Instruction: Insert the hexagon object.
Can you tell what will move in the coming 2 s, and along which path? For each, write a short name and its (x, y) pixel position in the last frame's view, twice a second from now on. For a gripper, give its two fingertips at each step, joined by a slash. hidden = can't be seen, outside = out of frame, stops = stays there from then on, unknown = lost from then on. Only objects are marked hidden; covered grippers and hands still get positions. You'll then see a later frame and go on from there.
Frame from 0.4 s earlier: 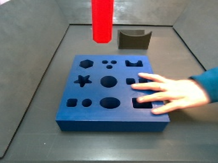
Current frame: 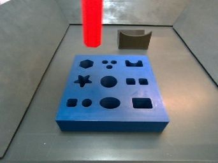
red hexagonal peg: (92, 14) (82, 23) (81, 31) (84, 36) (84, 42)
robot gripper: outside (72, 0)/(91, 2) (72, 15)/(89, 18) (75, 21)/(91, 25) (74, 27)/(91, 32)

